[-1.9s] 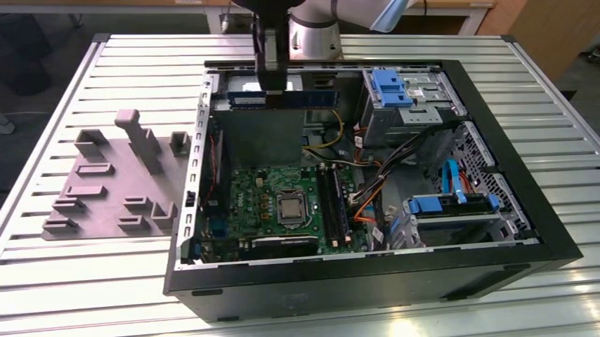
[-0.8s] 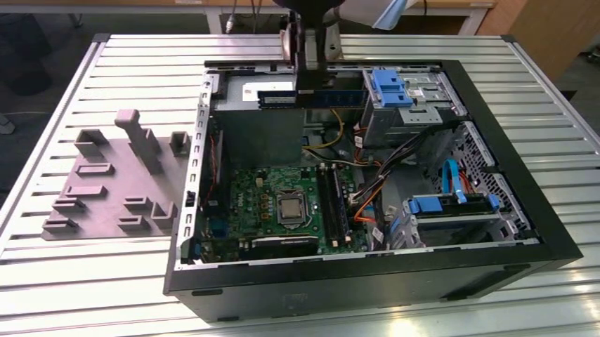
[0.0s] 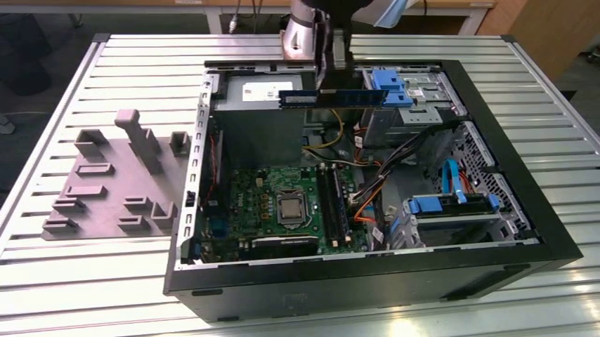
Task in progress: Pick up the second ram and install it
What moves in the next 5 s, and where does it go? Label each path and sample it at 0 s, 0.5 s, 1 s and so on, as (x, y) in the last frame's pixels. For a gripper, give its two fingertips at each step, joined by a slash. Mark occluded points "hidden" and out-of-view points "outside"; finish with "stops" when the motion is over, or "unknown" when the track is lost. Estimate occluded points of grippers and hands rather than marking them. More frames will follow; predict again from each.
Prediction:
blue RAM stick: (333, 98) (344, 98) (356, 98) stops
gripper: (323, 105)/(324, 107) (336, 105)/(336, 107) (348, 104)/(348, 106) stops

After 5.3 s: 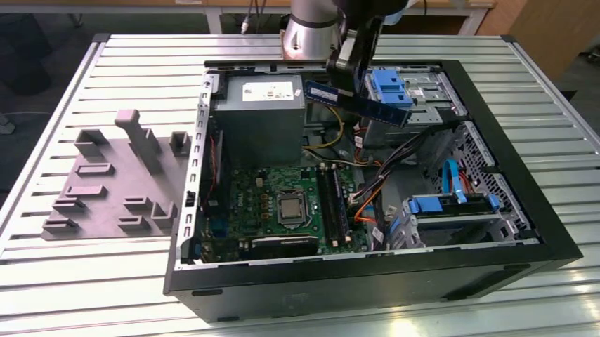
blue RAM stick: (356, 103) (356, 104) (355, 106) (354, 108) (353, 110) (352, 111) (350, 113) (349, 114) (348, 117) stops

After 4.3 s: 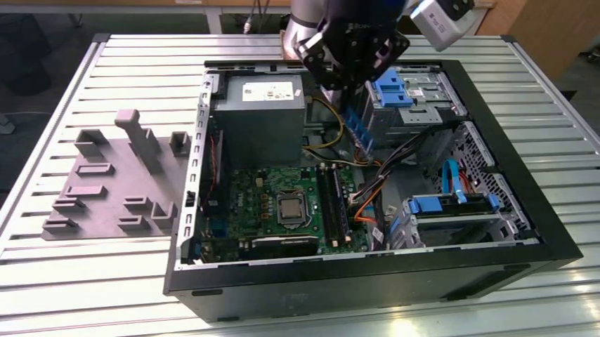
blue RAM stick: (347, 118) (346, 120) (345, 122) (344, 124) (344, 125) (343, 128) (343, 132) (342, 133) (342, 134) (342, 136) (342, 140)
gripper: (341, 112)/(339, 112) (341, 112)/(338, 113) (340, 113)/(338, 113) (341, 114)/(338, 114) (342, 115)/(339, 115) (341, 119)/(338, 119) (340, 123)/(338, 123) (340, 124)/(337, 124) (340, 124)/(337, 124) (340, 126)/(337, 126) (341, 129)/(338, 129)

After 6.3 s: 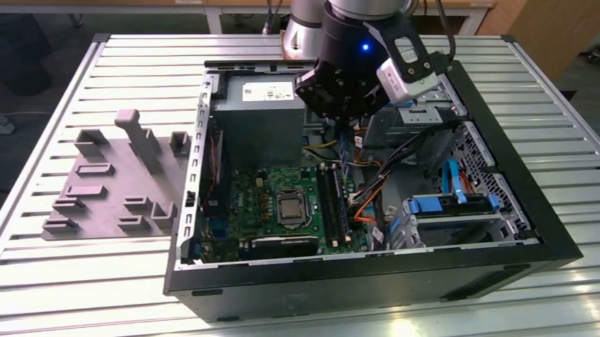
blue RAM stick: (340, 149) (339, 152) (338, 155) (337, 155) (337, 155) (337, 157) (337, 161) (337, 164) (336, 166) (336, 169) (335, 173)
gripper: (340, 138)/(337, 138) (338, 142)/(335, 142) (337, 144)/(334, 144) (337, 144)/(334, 144) (337, 144)/(334, 144) (337, 145)/(334, 145) (336, 149)/(333, 149) (335, 152)/(332, 152) (334, 153)/(332, 153) (334, 156)/(331, 156) (333, 161)/(331, 161)

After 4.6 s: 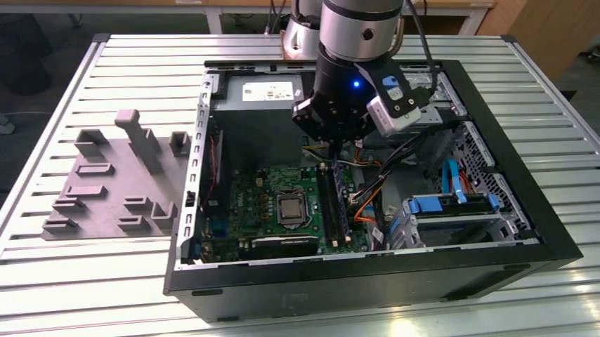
blue RAM stick: (336, 169) (335, 173) (334, 178) (334, 182) (334, 183) (334, 185) (334, 187) (334, 190) (334, 192) stops
gripper: (334, 157)/(331, 157) (333, 162)/(331, 162) (332, 167)/(330, 167) (332, 170)/(329, 170) (331, 173)/(329, 173) (331, 173)/(329, 173) (331, 176)/(329, 176) (331, 180)/(329, 180) stops

